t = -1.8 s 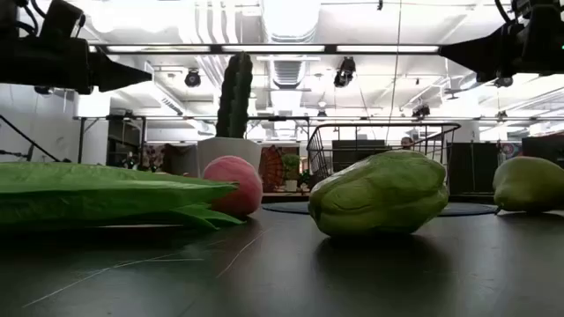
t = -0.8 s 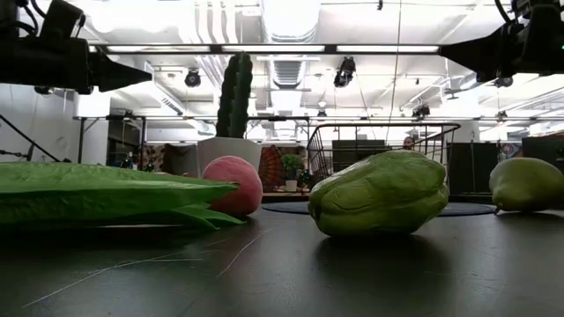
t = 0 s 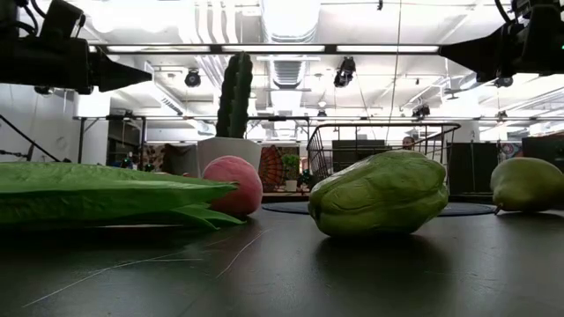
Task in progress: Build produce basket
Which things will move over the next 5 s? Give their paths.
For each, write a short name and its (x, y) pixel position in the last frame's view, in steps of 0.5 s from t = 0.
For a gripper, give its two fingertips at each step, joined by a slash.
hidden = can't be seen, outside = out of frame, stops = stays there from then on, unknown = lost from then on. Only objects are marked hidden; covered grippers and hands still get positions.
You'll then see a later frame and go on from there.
left gripper: (152, 77)/(152, 75) (152, 77)/(152, 75) (150, 66)/(148, 63) (149, 55)/(144, 51) (147, 43)/(139, 38) (144, 26)/(131, 20) (140, 8)/(123, 2) (139, 3)/(122, 0) (138, 3)/(122, 0) (136, 1)/(119, 0) (134, 0)/(117, 0)
right gripper: (438, 52)/(439, 49) (438, 52)/(439, 49) (438, 50)/(440, 46) (438, 49)/(441, 44) (439, 44)/(443, 38) (442, 26)/(451, 19) (446, 8)/(458, 0) (429, 0)/(445, 0) outside outside (362, 31)/(370, 2)

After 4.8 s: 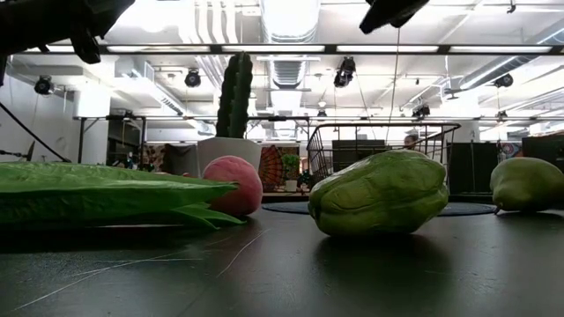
dark round fruit: hidden hidden hidden hidden hidden hidden (499, 97) (329, 12) (300, 17) (338, 113) (339, 142)
left gripper: (135, 0)/(117, 0) (134, 0)/(116, 0) (132, 0)/(114, 0) (131, 0)/(113, 0) (133, 1)/(114, 0) (133, 1)/(114, 0) (129, 0)/(111, 0) (117, 0)/(98, 0) stops
right gripper: (362, 31)/(370, 2) outside outside outside outside outside (480, 90)/(515, 101) (318, 9)/(341, 12) (297, 11)/(313, 21) (334, 111)/(347, 112) (333, 143)/(347, 142)

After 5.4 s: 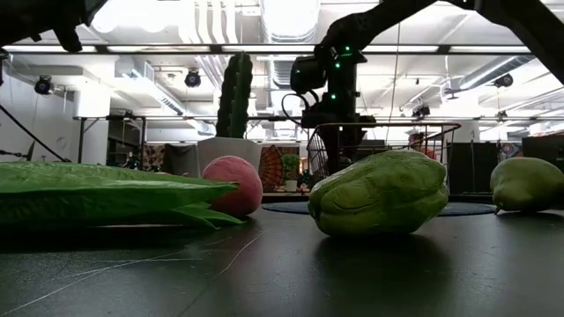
left gripper: (113, 0)/(93, 0) (113, 0)/(94, 0) (118, 0)/(98, 0) (114, 55)/(96, 53) (108, 119)/(93, 115) (101, 179)/(88, 174) (77, 190)/(57, 187) (73, 196)/(55, 196) (68, 204)/(58, 205) (92, 181)/(86, 182) (179, 91)/(176, 89)
right gripper: (332, 170)/(347, 167) (329, 168)/(350, 166) (326, 129)/(345, 128) (324, 99)/(338, 95) (323, 71)/(330, 63) (321, 45)/(323, 33) (323, 56)/(326, 45) (324, 58)/(326, 48) (324, 58)/(326, 48) (324, 58)/(329, 45) (316, 38)/(322, 23)

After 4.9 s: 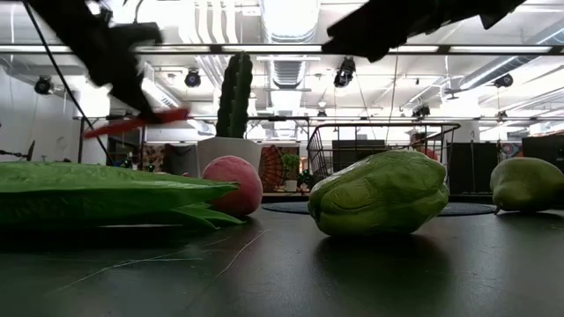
red chili pepper: (138, 123) (220, 25) (255, 25) (256, 27) (256, 30) (257, 33) (303, 34) (334, 67) (347, 125) (348, 159) (346, 169)
left gripper: (159, 122)/(153, 121) (236, 7)/(236, 2) (263, 3)/(263, 0) (264, 5)/(264, 1) (266, 8)/(266, 3) (268, 11)/(268, 4) (264, 18)/(271, 6) (263, 21)/(272, 7) (263, 21)/(272, 7) (263, 22)/(272, 7) (256, 31)/(264, 15)
right gripper: (321, 48)/(327, 31) (301, 10)/(310, 0) (286, 0)/(291, 0) (280, 0)/(283, 0) (274, 0)/(276, 0) (268, 0)/(268, 0) (301, 3)/(303, 0) (326, 41)/(329, 38) (336, 106)/(340, 106) (336, 145)/(346, 148) (336, 139)/(349, 140)

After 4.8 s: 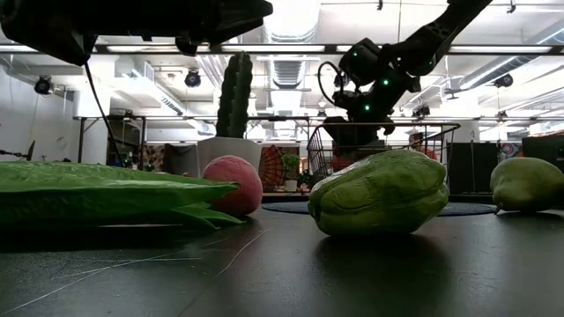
green lime: hidden hidden hidden hidden hidden hidden hidden hidden hidden (139, 49) (232, 14)
left gripper: (263, 22)/(271, 8) (247, 46)/(253, 25) (231, 69)/(235, 42) (221, 84)/(224, 53) outside outside outside outside outside (149, 52)/(135, 47) (240, 13)/(238, 5)
right gripper: (335, 158)/(350, 162) (337, 111)/(347, 106) (340, 65)/(344, 50) (340, 39)/(343, 19) (339, 45)/(342, 25) (337, 51)/(341, 31) (337, 53)/(341, 34) (337, 54)/(341, 34) (335, 50)/(340, 32) (329, 32)/(337, 14) (309, 9)/(318, 0)

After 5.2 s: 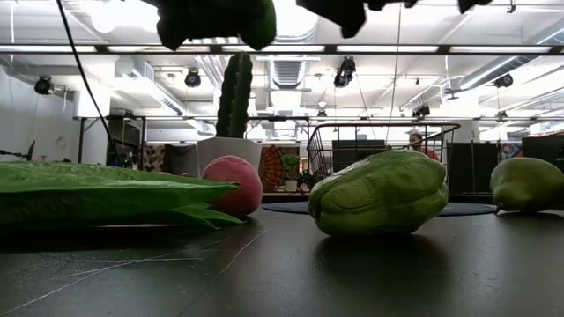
green lime: (256, 23) (275, 19) (276, 20) (302, 43) (352, 94) hidden hidden hidden hidden hidden hidden
left gripper: (264, 19)/(264, 9) (279, 15)/(283, 5) (279, 16)/(283, 5) (255, 21)/(260, 9) (227, 29)/(234, 18) (223, 34)/(229, 22) (225, 48)/(233, 27) (231, 69)/(241, 41) stops
right gripper: (296, 3)/(305, 0) (270, 13)/(275, 0) (269, 14)/(273, 3) (296, 39)/(294, 32) (347, 94)/(338, 92) (387, 161)/(378, 162) (381, 179)/(371, 181) (370, 159)/(361, 163) (335, 93)/(328, 84) (323, 47)/(330, 28) (324, 47)/(335, 23)

